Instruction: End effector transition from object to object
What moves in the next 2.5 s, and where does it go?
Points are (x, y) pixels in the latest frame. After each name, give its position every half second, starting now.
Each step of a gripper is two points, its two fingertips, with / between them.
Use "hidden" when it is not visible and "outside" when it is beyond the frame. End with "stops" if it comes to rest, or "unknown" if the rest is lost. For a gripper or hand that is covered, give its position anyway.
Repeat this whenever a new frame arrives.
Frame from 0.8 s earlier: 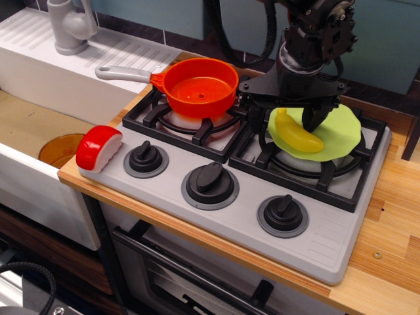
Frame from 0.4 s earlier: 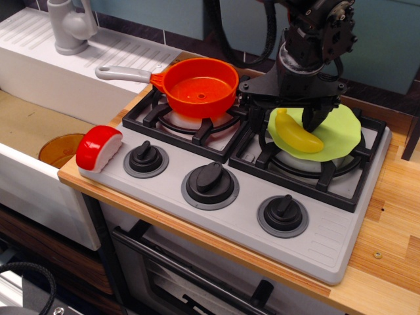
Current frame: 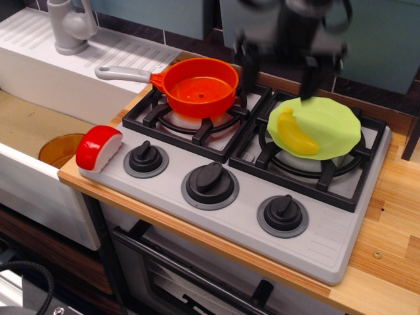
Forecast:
red and white toy sushi: (99, 148) (99, 148) (99, 148) (96, 149) (92, 149) (89, 150)
black robot gripper: (247, 93)/(304, 100) (168, 84)/(221, 93) (102, 100)/(152, 110) (82, 125)/(130, 133) (78, 131)/(125, 137) (74, 136)/(121, 140)

